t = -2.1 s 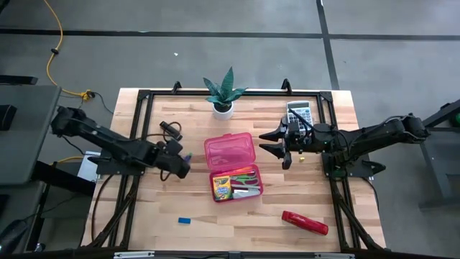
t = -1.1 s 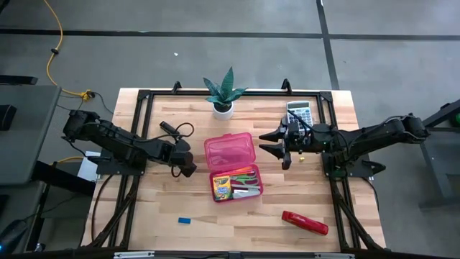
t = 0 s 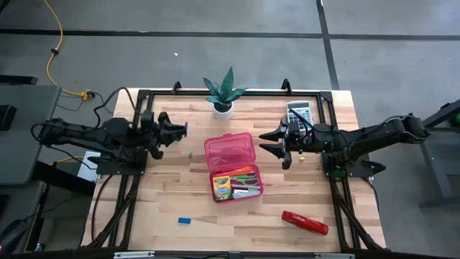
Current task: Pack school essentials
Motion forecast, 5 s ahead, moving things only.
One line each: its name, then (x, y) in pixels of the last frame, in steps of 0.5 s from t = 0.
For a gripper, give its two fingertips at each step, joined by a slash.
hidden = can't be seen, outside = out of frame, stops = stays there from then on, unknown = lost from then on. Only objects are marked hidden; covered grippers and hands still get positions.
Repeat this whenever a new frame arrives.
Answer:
purple crayon: (186, 129) (188, 130) (205, 144) (217, 158) (219, 166) (219, 166) (218, 165) (234, 161) (253, 156) (251, 157) (249, 157)
robot's left gripper: (187, 129)/(187, 131) (187, 128)/(186, 130) (207, 143)/(207, 146) (218, 163)/(218, 164) (220, 168)/(219, 169) (220, 167)/(219, 168) (220, 167)/(220, 167) (214, 146)/(210, 149) (190, 125)/(189, 130) (192, 127)/(193, 134) (192, 127)/(193, 134)
robot's right gripper: (259, 145)/(259, 137) (259, 145)/(259, 137) (243, 152)/(243, 144) (228, 162)/(226, 153) (221, 169)/(218, 161) (221, 168)/(220, 164) (222, 168)/(222, 168) (243, 157)/(243, 157) (255, 157)/(255, 157) (253, 152)/(253, 152) (253, 152)/(253, 152)

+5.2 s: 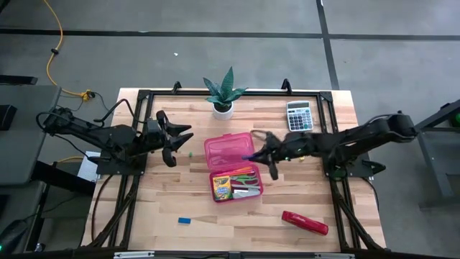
purple crayon: (249, 158) (242, 177) stops
robot's right gripper: (249, 159)/(249, 159) (247, 179)/(247, 179) (246, 181)/(246, 181) (245, 181)/(247, 179) (250, 158)/(253, 154) (260, 139)/(261, 130) (260, 139)/(261, 131) (260, 139)/(261, 131) (262, 138)/(265, 132) (300, 149)/(306, 150) (303, 152)/(309, 154)

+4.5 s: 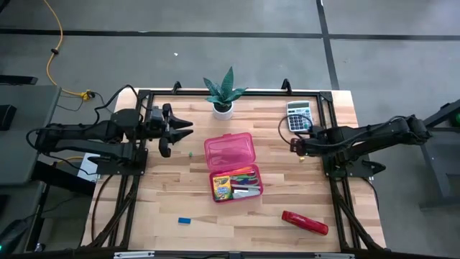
yellow crayon: (302, 159) hidden hidden hidden hidden hidden hidden (249, 144) (249, 145) (248, 166) (245, 176)
robot's right gripper: (300, 149)/(306, 150) (303, 152)/(309, 154) (303, 152)/(308, 155) (301, 157)/(306, 160) (301, 157)/(305, 160) (303, 158)/(304, 159) (281, 148)/(282, 148) (249, 145)/(249, 144) (250, 141)/(250, 140) (249, 172)/(249, 171) (251, 178)/(251, 177)

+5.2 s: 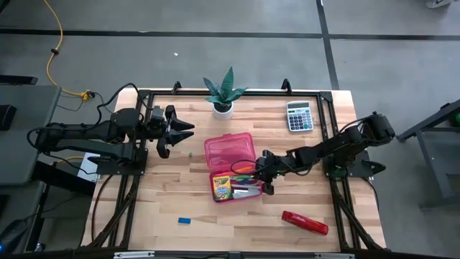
robot's left gripper: (194, 127)/(194, 132) (194, 127)/(194, 132) (194, 123)/(194, 129) (195, 124)/(195, 130) (194, 124)/(194, 131) (194, 124)/(194, 130) (194, 124)/(194, 131) (193, 127)/(195, 133) (189, 149)/(195, 152) stops
robot's right gripper: (253, 178)/(253, 176) (249, 176)/(249, 168) (245, 144)/(246, 134) (245, 143)/(246, 133) (246, 144)/(247, 134) (248, 143)/(249, 134) (256, 140)/(258, 131) stops

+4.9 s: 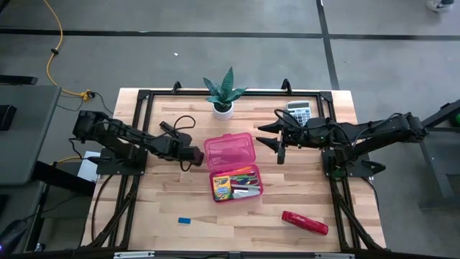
green crayon: hidden hidden hidden (178, 129) (187, 133) (209, 141) (221, 142) (224, 140) (224, 139) (225, 138) (228, 136)
robot's left gripper: (187, 151)/(193, 153) (190, 152)/(192, 153) (193, 149)/(193, 149) (180, 128)/(180, 129) (187, 133)/(187, 133) (208, 140)/(207, 140) (224, 145)/(224, 145) (224, 139)/(224, 139) (224, 138)/(224, 138) (228, 137)/(228, 137) (230, 134)/(230, 134)
robot's right gripper: (256, 138)/(258, 129) (256, 138)/(258, 129) (256, 138)/(258, 129) (256, 138)/(258, 129) (256, 138)/(258, 129) (241, 152)/(242, 142) (226, 150)/(228, 139) (225, 147)/(228, 137) (224, 147)/(226, 137) (224, 147)/(227, 133) (225, 142)/(227, 133)

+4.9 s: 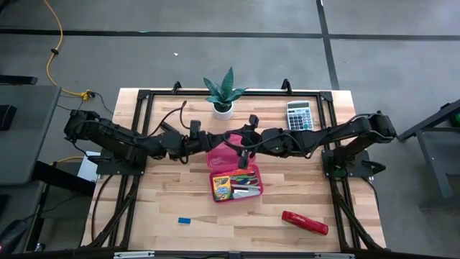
green crayon: (227, 136) (229, 135) (232, 134) (237, 142) (239, 169) (240, 177) stops
robot's left gripper: (230, 135)/(230, 134) (230, 135)/(230, 135) (228, 133)/(228, 134) (217, 114)/(215, 117) (191, 116)/(185, 125) (192, 119)/(186, 129) (192, 119)/(186, 129) (193, 120)/(187, 129) (198, 120)/(199, 128) (198, 123)/(199, 132) (202, 141)/(203, 149)
robot's right gripper: (224, 143)/(227, 133) (226, 140)/(227, 135) (226, 140)/(227, 135) (236, 141)/(237, 137) (245, 180)/(245, 175) (254, 183)/(254, 179) (255, 183)/(254, 174) (251, 162)/(252, 152) (250, 147)/(251, 137) (250, 142)/(251, 132) (250, 142)/(251, 132)

